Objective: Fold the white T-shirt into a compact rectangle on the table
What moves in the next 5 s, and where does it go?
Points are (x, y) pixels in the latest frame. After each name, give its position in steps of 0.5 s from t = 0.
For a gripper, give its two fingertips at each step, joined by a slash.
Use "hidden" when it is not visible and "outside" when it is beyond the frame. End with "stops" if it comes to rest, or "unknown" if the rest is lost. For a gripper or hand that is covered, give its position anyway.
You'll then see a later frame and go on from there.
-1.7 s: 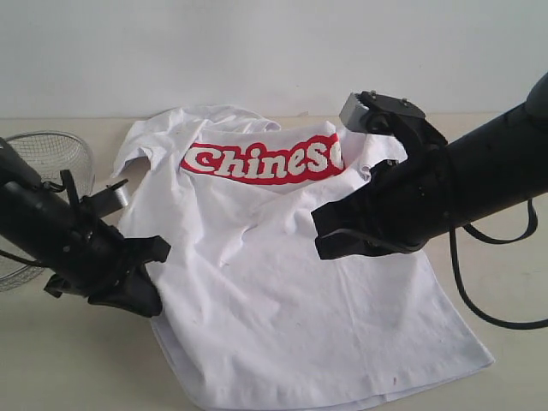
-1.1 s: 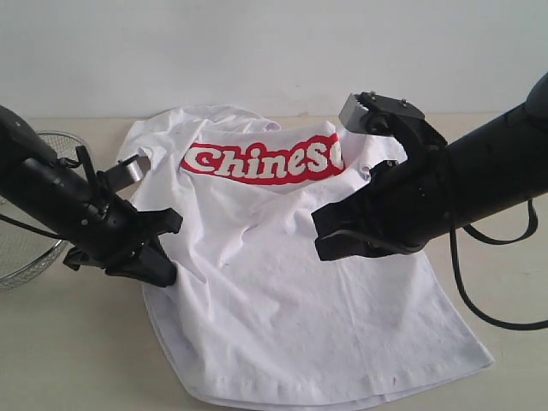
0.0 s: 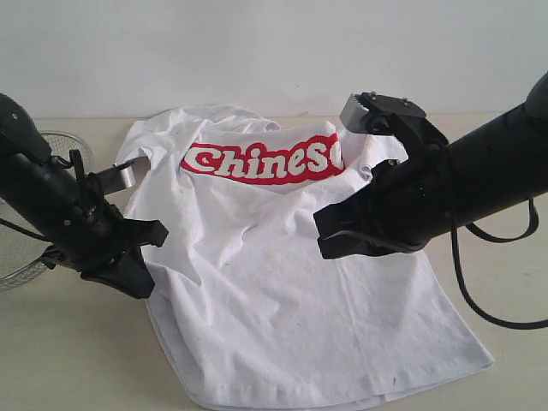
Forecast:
robot's left gripper: (149, 296)/(152, 295) (157, 318)/(160, 317) (161, 323)/(164, 323) (151, 329)/(154, 329) (124, 341)/(127, 342) (117, 298)/(154, 306) (135, 294)/(171, 301) (147, 297)/(165, 300) (150, 314)/(154, 315) (132, 317)/(135, 317) (121, 329)/(124, 330)
robot's right gripper: (319, 249)/(319, 249) (319, 249)/(320, 249) (320, 247)/(320, 247) (320, 247)/(320, 247) (321, 247)/(321, 247) (322, 248)/(323, 248) (322, 248)/(323, 248) (323, 247)/(323, 247) (323, 246)/(323, 246) (325, 242)/(325, 242) (282, 240)/(282, 240)

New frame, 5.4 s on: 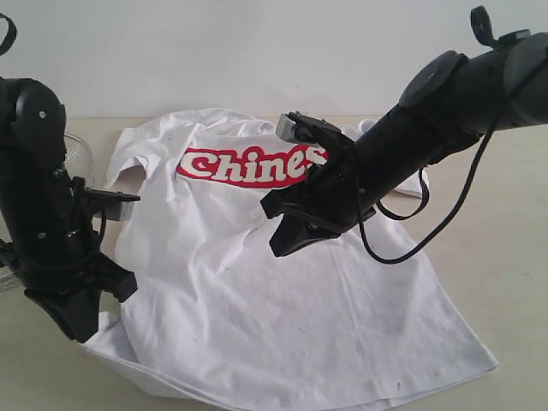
white T-shirt with red logo: (279, 269) (266, 275) (264, 276) (264, 276) (264, 276) (262, 278) (260, 280) stops
robot's left gripper: (87, 339)/(91, 340) (29, 390)/(33, 391) outside (61, 366)/(65, 367) (66, 382)/(70, 383) outside outside (64, 379)/(68, 380) (148, 211)/(152, 211) (182, 223)/(185, 224) (179, 233)/(182, 233)
robot's right gripper: (271, 250)/(271, 250) (272, 241)/(272, 241) (286, 250)/(286, 250) (303, 257)/(303, 257) (304, 228)/(304, 228) (366, 307)/(367, 307) (384, 325)/(384, 324) (400, 264)/(400, 264) (388, 140)/(390, 140) (360, 212)/(361, 212) (382, 274)/(382, 274)

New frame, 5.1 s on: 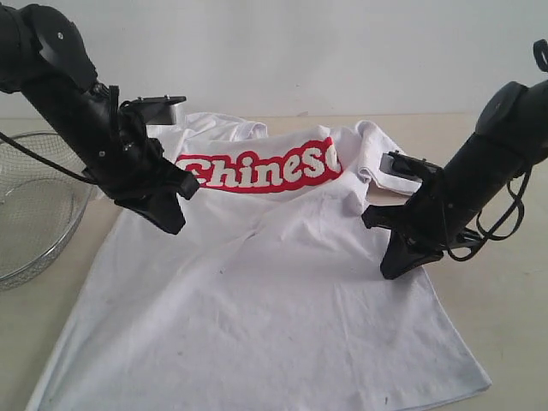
white T-shirt with red logo: (259, 283) (261, 285) (266, 288) stops
robot's left gripper: (179, 229)/(181, 230) (169, 184)/(172, 185) (162, 183)/(165, 184) (152, 177)/(155, 178) (182, 199)/(185, 199) (195, 199)/(198, 199) (195, 200)/(198, 200) (195, 202)/(198, 203) (195, 203)/(197, 203) stops
robot's right gripper: (383, 276)/(383, 276) (405, 299)/(405, 299) (436, 334)/(436, 334) (466, 358)/(466, 358) (399, 189)/(399, 189) (363, 177)/(400, 181) (385, 183)/(387, 183) (419, 192)/(452, 195) (422, 193)/(446, 195) (430, 203)/(438, 204) (468, 176)/(468, 176)

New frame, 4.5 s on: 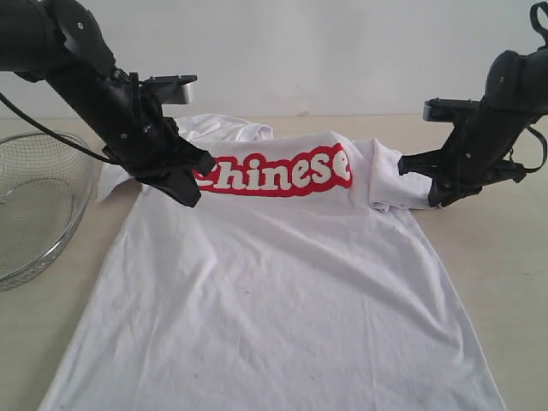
white T-shirt with red logo: (270, 289) (270, 289) (271, 288) (271, 288) (271, 288) (271, 288) (271, 289) (271, 294) (270, 302) (269, 307) (269, 307)
robot's left gripper: (195, 203)/(197, 204) (194, 207)/(197, 207) (194, 207)/(196, 208) (193, 208)/(196, 209) (183, 204)/(186, 204) (153, 252)/(156, 252) (141, 358)/(144, 358) (134, 401)/(138, 401) outside outside (139, 383)/(142, 384)
robot's right gripper: (430, 203)/(438, 204) (468, 176)/(468, 176) (461, 128)/(491, 133) (424, 149)/(424, 149) (353, 157)/(353, 157) (399, 244)/(400, 244) (379, 344)/(379, 344) (388, 372)/(388, 372) (404, 404)/(404, 404) outside (390, 333)/(390, 333)

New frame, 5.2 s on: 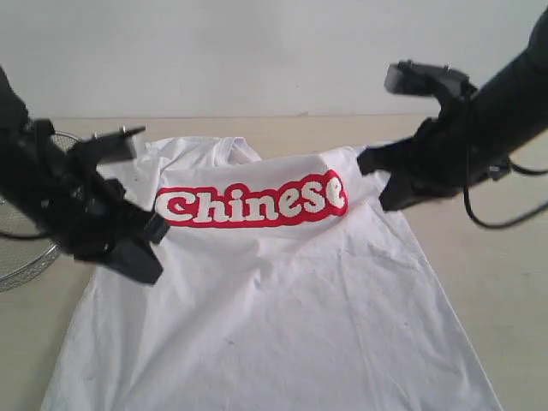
robot's left gripper: (156, 282)/(159, 282) (197, 148)/(199, 148) (213, 139)/(215, 139) (221, 162)/(223, 162) (216, 157)/(218, 157) (215, 157)/(217, 157) (215, 159)/(217, 158) (212, 157)/(215, 156) (213, 156)/(215, 156) (216, 155)/(218, 154) (230, 168)/(232, 168)
robot's right gripper: (382, 204)/(382, 204) (352, 144)/(352, 144) (327, 125)/(327, 125) (318, 136)/(318, 136) (322, 168)/(322, 168) (321, 194)/(321, 194) (320, 199)/(320, 199) (328, 177)/(328, 177) (363, 161)/(363, 161) (366, 156)/(366, 156) (337, 159)/(337, 159)

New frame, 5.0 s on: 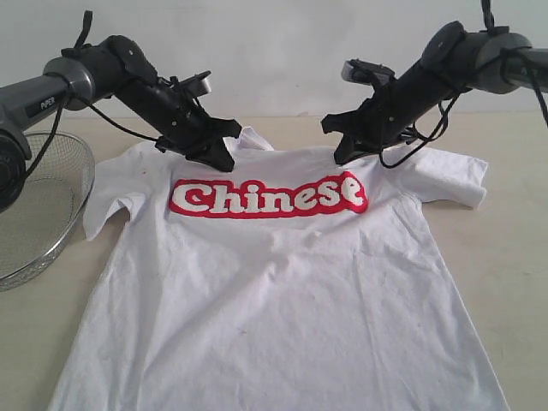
robot's left gripper: (230, 168)/(232, 168) (233, 179)/(235, 179) stops
robot's right gripper: (337, 159)/(337, 159) (336, 199)/(336, 199) (343, 190)/(343, 190) (342, 141)/(342, 141) (414, 150)/(414, 150) (454, 164)/(454, 164) (477, 189)/(477, 189) (478, 186)/(478, 186) (366, 119)/(372, 120) (365, 158)/(386, 159) (366, 174)/(389, 173)

